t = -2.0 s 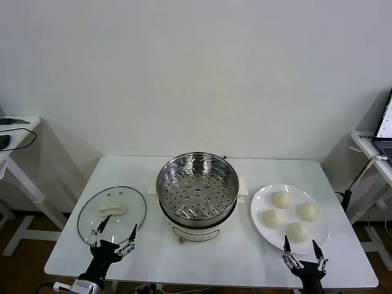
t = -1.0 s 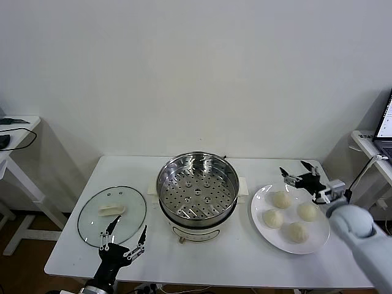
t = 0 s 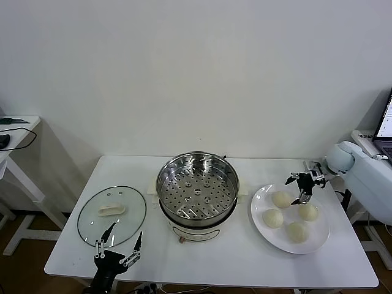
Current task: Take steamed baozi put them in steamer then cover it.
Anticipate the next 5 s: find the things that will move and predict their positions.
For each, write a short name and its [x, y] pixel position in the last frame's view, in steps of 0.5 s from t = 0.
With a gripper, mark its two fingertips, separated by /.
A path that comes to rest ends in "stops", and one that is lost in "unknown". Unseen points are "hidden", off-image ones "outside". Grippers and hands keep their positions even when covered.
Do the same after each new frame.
white baozi: [282, 199] [281, 199] [281, 198] [269, 175] [229, 154] [213, 157] [204, 166] [196, 173] stops
robot's right gripper: [288, 186]/[294, 206] [283, 190]/[290, 209] [281, 189]/[287, 204] [255, 157]/[269, 171] [209, 147]/[228, 153] [194, 165]/[212, 167] [188, 172]/[207, 173] [190, 163]/[213, 167] [241, 147]/[258, 165] [280, 187]/[290, 208] [280, 204]/[287, 225]

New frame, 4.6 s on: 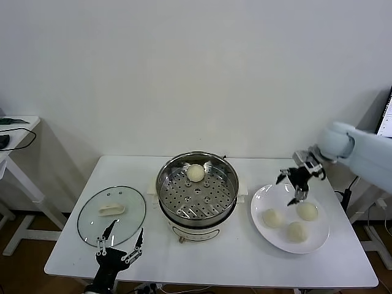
white baozi: [273, 219] [273, 219] [273, 219] [271, 209] [259, 186] [227, 171] [192, 182] [178, 190] stops
robot's left gripper: [114, 220]/[142, 228] [112, 222]/[141, 230] [112, 222]/[140, 230] [113, 222]/[141, 230] [116, 220]/[144, 228] [117, 219]/[145, 227] [115, 217]/[144, 224] [112, 215]/[140, 222] stops
robot's right gripper: [282, 192]/[291, 214] [278, 205]/[285, 227] [273, 209]/[279, 229] [271, 202]/[277, 219] [253, 169]/[262, 185] [209, 163]/[219, 179] [183, 178]/[192, 193] [175, 183]/[183, 199] [181, 174]/[192, 194] [244, 164]/[256, 186] [289, 200]/[301, 223]

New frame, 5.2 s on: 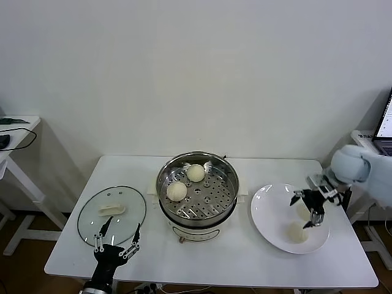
white baozi: [297, 232] [297, 232] [297, 232] [281, 201] [237, 178] [211, 188] [203, 200] [203, 207] stops
robot's right gripper: [296, 210]/[308, 234] [295, 220]/[306, 244] [295, 224]/[303, 240] [272, 187]/[283, 203] [219, 171]/[238, 179] [196, 193]/[216, 191] [196, 207]/[215, 202] [193, 209]/[217, 202] [201, 180]/[227, 183] [267, 158]/[283, 178] [306, 186]/[316, 207]

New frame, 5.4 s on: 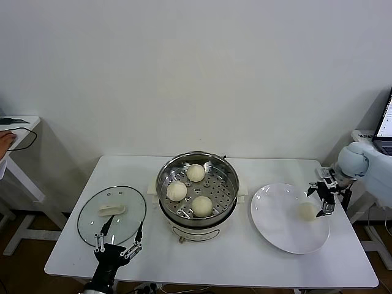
white baozi: [307, 212] [307, 212] [306, 208] [292, 189] [256, 169] [225, 173] [215, 181] [216, 185] stops
robot's left gripper: [112, 215]/[141, 222] [110, 215]/[140, 222] [111, 215]/[140, 221] [112, 213]/[142, 220] [112, 212]/[142, 219] [112, 212]/[141, 218] [110, 212]/[140, 219] [109, 211]/[139, 218] [107, 209]/[137, 216] [103, 201]/[133, 208] [105, 191]/[134, 200]
robot's right gripper: [311, 198]/[319, 219] [309, 202]/[316, 222] [308, 203]/[314, 220] [292, 177]/[298, 192] [246, 159]/[255, 174] [220, 166]/[229, 181] [214, 176]/[223, 190] [215, 178]/[224, 193] [212, 171]/[225, 190] [198, 133]/[201, 157] [247, 92]/[226, 109]

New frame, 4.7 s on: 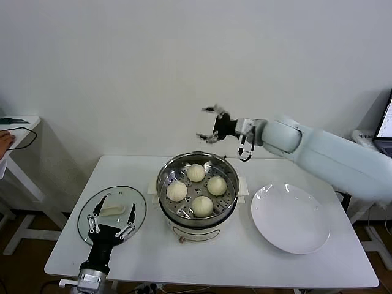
glass lid with white handle: [112, 216] [112, 216] [112, 216] [112, 216] [112, 216] [112, 216] [112, 216] [112, 216] [109, 198] [104, 176] [148, 167]
robot's left gripper: [104, 196]/[134, 204] [105, 188]/[132, 198] [102, 190]/[120, 203] [106, 198]/[116, 212] [104, 196]/[112, 209] [105, 191]/[113, 204] [107, 191]/[112, 201] [110, 197]/[111, 199] [104, 191]/[106, 194] [93, 157]/[95, 159] [135, 138]/[137, 140]
robot's right gripper: [207, 106]/[199, 130] [274, 105]/[249, 115] [301, 152]/[276, 154] [303, 177]/[278, 176] [303, 186]/[278, 184] [304, 188]/[279, 187] [304, 188]/[279, 187] [304, 188]/[279, 187] [303, 188]/[278, 187] [306, 185]/[281, 184] [308, 187]/[282, 185]

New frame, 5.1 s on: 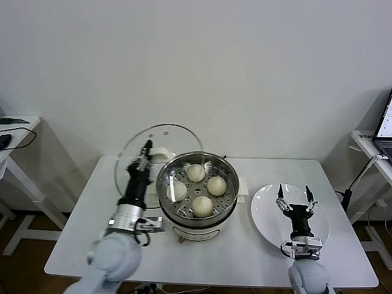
glass lid with white handle: [159, 166] [197, 180] [197, 183] stops
robot's left gripper: [147, 139]/[149, 142] [190, 151]/[191, 154] [195, 156]/[196, 159] [196, 158]/[196, 161] [197, 159]/[197, 162] [197, 160]/[197, 163] [197, 161]/[197, 165] [191, 161]/[193, 172] [180, 161]/[187, 181] [136, 157]/[160, 172] [110, 175]/[136, 184]
robot's right gripper: [308, 187]/[283, 185] [308, 188]/[283, 186] [307, 188]/[281, 186] [307, 189]/[282, 187] [307, 188]/[282, 186] [309, 188]/[283, 186] [309, 188]/[283, 186] [307, 187]/[282, 185] [307, 188]/[281, 186] [309, 195]/[284, 192] [307, 208]/[282, 204]

